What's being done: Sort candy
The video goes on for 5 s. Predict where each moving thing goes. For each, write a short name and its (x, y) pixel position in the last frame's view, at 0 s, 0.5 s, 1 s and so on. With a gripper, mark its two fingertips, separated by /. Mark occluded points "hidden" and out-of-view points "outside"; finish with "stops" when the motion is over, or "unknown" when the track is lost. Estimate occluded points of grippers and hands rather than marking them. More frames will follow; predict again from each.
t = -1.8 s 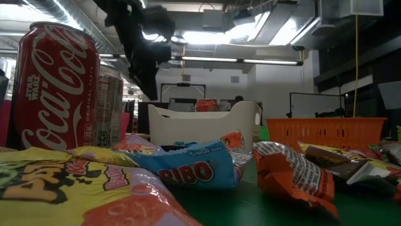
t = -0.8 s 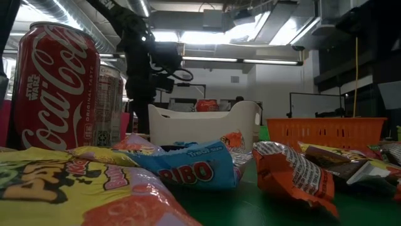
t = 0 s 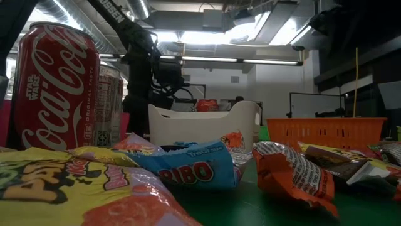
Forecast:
gold wrapped candy: (142, 137) (140, 137) (130, 114) (166, 82) (188, 72) hidden hidden hidden hidden hidden hidden
pink wrapped candy: hidden hidden hidden hidden hidden hidden hidden hidden (285, 109) (261, 99) (237, 89)
robot's left gripper: (139, 144)/(139, 145) (138, 141)/(138, 141) (141, 115)/(141, 115) (191, 72)/(191, 72) (203, 66)/(203, 64) (202, 67)/(204, 63) (203, 64)/(204, 60) (204, 53)/(204, 47) (200, 38)/(198, 29) (197, 31)/(194, 22) (197, 31)/(194, 21)
robot's right gripper: (345, 57)/(331, 60) (331, 64)/(321, 67) (319, 92)/(315, 93) (298, 107)/(299, 107) (294, 127)/(296, 127) (297, 145)/(299, 143) (301, 152)/(302, 151) (305, 139)/(306, 139) (275, 105)/(276, 106) (241, 68)/(240, 71) (226, 69)/(226, 71)

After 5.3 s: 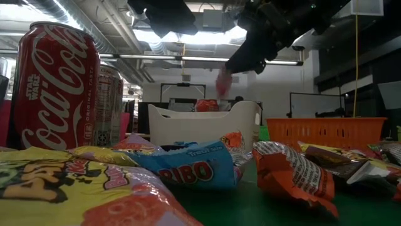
blue wrapped candy: hidden hidden hidden hidden hidden hidden hidden hidden (284, 101) (300, 85) hidden
robot's left gripper: (197, 31)/(194, 22) (196, 31)/(193, 22) (198, 37)/(196, 30) stops
robot's right gripper: (226, 68)/(226, 73) (255, 74)/(255, 77) (289, 97)/(291, 96) (279, 123)/(287, 124) (277, 134)/(285, 136) (280, 150)/(288, 150) (283, 153)/(286, 153) (293, 141)/(293, 141) (298, 106)/(298, 106) (326, 92)/(326, 93) (332, 91)/(328, 97)

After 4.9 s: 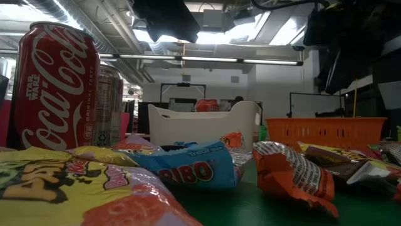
small orange Reese's wrapper: (232, 144) (232, 144) (234, 142) (235, 139) (236, 137) (243, 132) (264, 105) (285, 59) (289, 35) (320, 30) (372, 29)
robot's left gripper: (198, 39)/(199, 32) (201, 39)/(202, 29) (217, 80)/(223, 66) (214, 138)/(220, 133) (218, 156)/(224, 154) (223, 153)/(225, 152) (261, 115)/(262, 113) (284, 66)/(286, 63) (288, 38)/(290, 35) (287, 39)/(292, 34) (286, 45)/(296, 33)
robot's right gripper: (332, 92)/(330, 96) (329, 91)/(324, 99) (329, 91)/(324, 99) (329, 91)/(324, 99) (329, 91)/(324, 99) (325, 70)/(317, 82) (315, 46)/(304, 64) (304, 25)/(289, 54) (286, 9)/(274, 35) (280, 21)/(279, 22) outside

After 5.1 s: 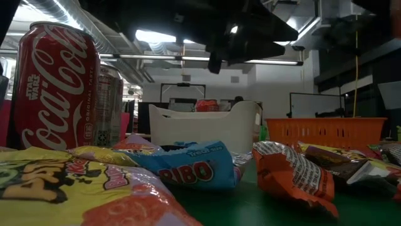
blue wrapped candy: (186, 148) (186, 148) (186, 148) (186, 148) (186, 148) (186, 148) (186, 148) (192, 143) (223, 115) (272, 65) (283, 60)
robot's left gripper: (286, 48)/(296, 36) (282, 60)/(293, 49) (271, 87)/(281, 80) (235, 134)/(240, 136) (212, 148)/(215, 154) (205, 158)/(206, 160) (206, 160)/(206, 160) (210, 157)/(210, 157) (245, 122)/(245, 122) (295, 53)/(295, 52) (299, 52)/(299, 52)
robot's right gripper: outside outside outside outside outside outside outside outside outside outside (377, 65)/(366, 70)

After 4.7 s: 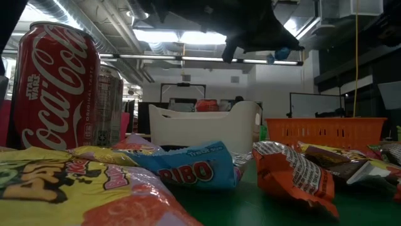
blue wrapped candy: (279, 55) (285, 63) hidden hidden hidden hidden hidden hidden hidden hidden hidden
small yellow Sour Patch packet: (119, 153) (119, 153) (119, 153) (119, 153) (119, 153) (119, 153) (114, 156) (117, 156) (119, 155) (136, 153) (151, 150)
blue Haribo wrapper: (187, 166) (187, 166) (187, 166) (187, 166) (187, 166) (187, 166) (187, 166) (187, 165) (187, 163) (198, 163) (201, 162)
orange wrapper with white label: (294, 176) (294, 176) (294, 176) (294, 176) (294, 176) (294, 176) (294, 176) (294, 176) (294, 176) (303, 179) (310, 180)
robot's left gripper: (297, 45)/(297, 45) (301, 52)/(301, 52) (297, 54)/(306, 47) (269, 32)/(273, 15) (185, 62)/(168, 43) (155, 134)/(130, 127) (148, 164)/(129, 165) (143, 164)/(140, 164) (147, 164)/(146, 164) (167, 157)/(167, 157) (171, 155)/(171, 155)
robot's right gripper: outside (355, 72)/(349, 75) (338, 81)/(336, 83) (339, 81)/(336, 83) (339, 80)/(336, 83) (336, 78)/(333, 81) stops

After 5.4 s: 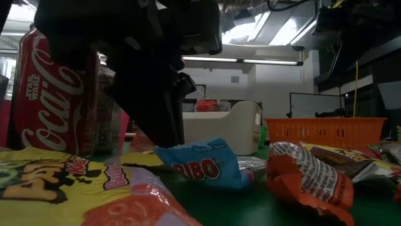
small yellow Sour Patch packet: (157, 152) (157, 151) (163, 145) (177, 96) (157, 44) hidden hidden hidden hidden hidden hidden
silver soda can: (101, 108) (101, 108) (101, 108) (101, 108) (101, 108) (101, 108) (101, 108) (105, 108) (110, 108) stops
robot's left gripper: (179, 157)/(174, 159) (179, 168)/(176, 170) (181, 163)/(181, 163) (201, 116)/(201, 116) (190, 25)/(190, 25) (117, 55)/(117, 55) (66, 102)/(66, 102) (70, 109)/(66, 111) (71, 110)/(68, 112) (61, 108)/(57, 109) (63, 88)/(58, 87)
robot's right gripper: (334, 77)/(331, 81) (338, 74)/(334, 79) (328, 63)/(324, 70) (328, 63)/(324, 70) (327, 63)/(324, 70) (327, 52)/(322, 61) (337, 16)/(324, 32) (346, 46)/(328, 61) (394, 104)/(359, 114) (388, 157)/(354, 157) (375, 189)/(349, 185)

